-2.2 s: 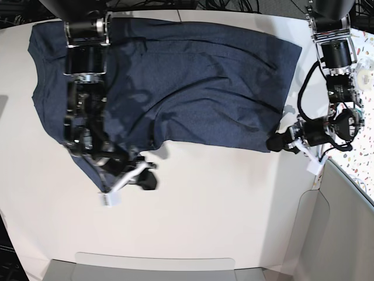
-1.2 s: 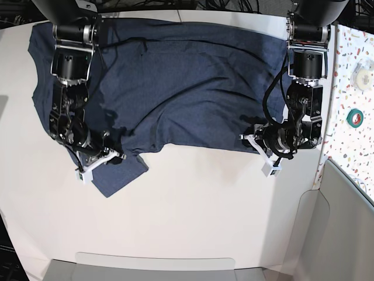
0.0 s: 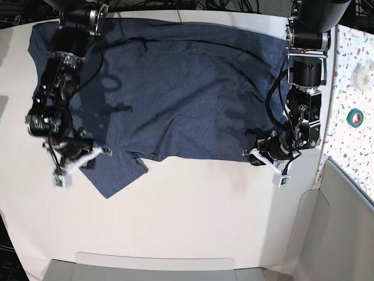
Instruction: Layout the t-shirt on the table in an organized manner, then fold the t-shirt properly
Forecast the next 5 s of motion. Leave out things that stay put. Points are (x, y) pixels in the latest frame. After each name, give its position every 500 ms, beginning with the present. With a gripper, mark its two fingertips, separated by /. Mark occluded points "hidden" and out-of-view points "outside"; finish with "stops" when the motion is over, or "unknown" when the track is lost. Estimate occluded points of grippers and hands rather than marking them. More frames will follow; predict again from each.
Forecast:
navy blue t-shirt: (154, 93) (155, 93) (156, 99) (158, 102) (159, 104) (159, 106) (159, 108) stops
left gripper: (89, 168)/(93, 163) (69, 142)/(71, 139) (77, 156)/(79, 152) (75, 158)/(78, 154) (70, 158)/(73, 154) (66, 166)/(70, 161) (63, 178)/(68, 173) (56, 192)/(61, 186) (51, 181)/(56, 174) (57, 163)/(62, 157) (66, 162)/(70, 157)
right gripper: (250, 157)/(253, 163) (252, 159)/(255, 166) (256, 163)/(259, 170) (258, 170)/(263, 176) (250, 172)/(254, 178) (247, 168)/(251, 174) (246, 161)/(250, 168) (247, 157)/(251, 163) (247, 157)/(251, 163) (247, 157)/(251, 163) (261, 162)/(265, 168)

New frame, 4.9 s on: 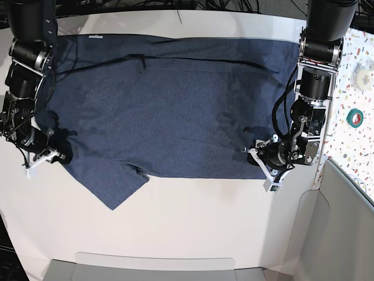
navy blue t-shirt: (160, 109) (160, 109) (160, 109) (160, 109) (160, 109) (160, 109) (160, 109) (161, 107) (162, 97) (161, 82) (159, 81)
left gripper: (65, 163)/(70, 157) (67, 161)/(71, 156) (69, 162)/(72, 157) (69, 162)/(73, 157) (70, 162)/(73, 156) (70, 162)/(73, 156) (72, 161)/(76, 156) (63, 155)/(68, 151) (61, 139)/(66, 135) (44, 112)/(49, 108) (54, 101)/(58, 97)
right gripper: (247, 157)/(251, 163) (303, 171)/(306, 178) (296, 150)/(300, 157) (280, 166)/(284, 173) (272, 172)/(277, 180) (269, 170)/(275, 177) (274, 162)/(278, 169) (286, 160)/(290, 167) (294, 141)/(298, 148) (297, 115)/(301, 122) (281, 98)/(285, 104)

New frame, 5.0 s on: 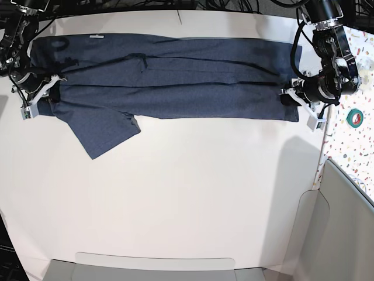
navy blue t-shirt: (159, 81) (159, 81) (159, 81) (159, 81) (159, 81) (162, 79) (164, 78) stops
left gripper: (54, 101)/(58, 97) (35, 135)/(50, 132) (35, 155)/(54, 152) (64, 152)/(75, 148) (92, 149)/(97, 144) (109, 119)/(112, 115) (116, 97)/(119, 93) (115, 79)/(119, 74) (114, 78)/(124, 69) (111, 104)/(137, 84) (91, 132)/(121, 116)
right gripper: (281, 98)/(285, 104) (283, 112)/(288, 117) (284, 120)/(290, 125) (284, 120)/(290, 125) (284, 120)/(289, 125) (284, 120)/(290, 125) (284, 121)/(289, 126) (283, 122)/(288, 128) (291, 121)/(296, 126) (313, 115)/(317, 121) (307, 86)/(312, 92)

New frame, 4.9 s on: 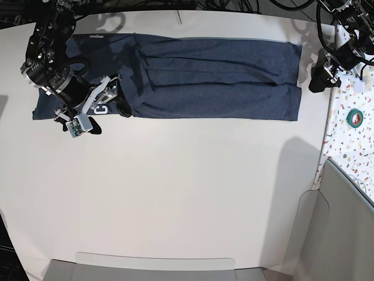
navy blue t-shirt: (165, 77) (165, 77) (165, 77) (165, 78) (159, 80) (144, 79) (129, 78) (125, 78) stops
left gripper: (97, 132)/(127, 115) (67, 132)/(98, 121) (46, 128)/(76, 121) (43, 118)/(62, 115) (38, 109)/(44, 106) (21, 94)/(25, 89) (3, 79)/(6, 73) (0, 79)/(4, 72) (0, 79)/(4, 72) (1, 79)/(4, 72) (4, 82)/(8, 76)
right gripper: (310, 86)/(314, 92) (296, 88)/(301, 94) (286, 88)/(291, 95) (282, 92)/(287, 99) (260, 96)/(265, 102) (212, 90)/(216, 96) (164, 83)/(167, 90) (149, 84)/(152, 91) (139, 87)/(142, 94) (131, 86)/(141, 96) (142, 83)/(155, 96)

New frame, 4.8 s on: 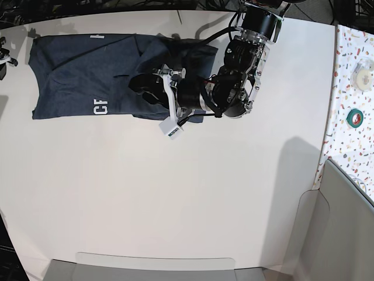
navy blue t-shirt: (123, 77) (124, 77) (124, 77) (124, 77) (124, 77) (124, 77) (124, 77) (125, 79) (123, 85) (129, 90) (156, 86)
left gripper: (1, 79)/(5, 73) (8, 85)/(12, 80) (15, 92)/(20, 87) (23, 94)/(28, 90) (30, 95)/(36, 90) (38, 95)/(43, 90) (45, 92)/(51, 88) (51, 92)/(56, 88) (47, 105)/(52, 101) (72, 117)/(76, 112) (147, 110)/(150, 105)
right gripper: (129, 83)/(145, 97) (160, 83)/(171, 94) (191, 84)/(197, 91) (203, 84)/(207, 90) (203, 84)/(207, 91) (203, 85)/(207, 91) (204, 85)/(207, 92) (209, 85)/(212, 91) (233, 80)/(237, 87) (243, 74)/(246, 81) (240, 70)/(243, 76)

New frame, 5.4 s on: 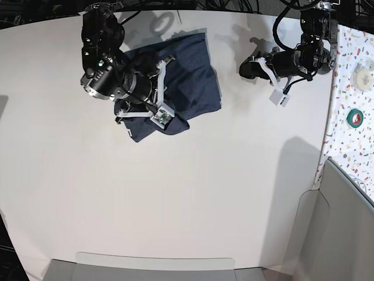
navy blue t-shirt: (167, 86) (175, 84) (174, 84) (174, 84) (174, 84) (175, 85) (174, 85) (174, 85) (174, 84) (184, 82) (200, 77)
left gripper: (178, 107)/(181, 101) (199, 95)/(202, 90) (199, 112)/(214, 84) (175, 138)/(203, 102) (110, 141)/(116, 137) (139, 108)/(143, 101) (184, 86)/(188, 79) (159, 143)/(164, 139) (170, 162)/(174, 157) (176, 139)/(180, 132) (169, 98)/(175, 88)
right gripper: (240, 70)/(243, 76) (239, 70)/(243, 77) (234, 78)/(237, 85) (230, 83)/(234, 90) (230, 85)/(233, 93) (229, 88)/(232, 96) (229, 89)/(232, 97) (253, 89)/(257, 96) (227, 69)/(230, 75) (219, 79)/(222, 85) (233, 112)/(237, 119)

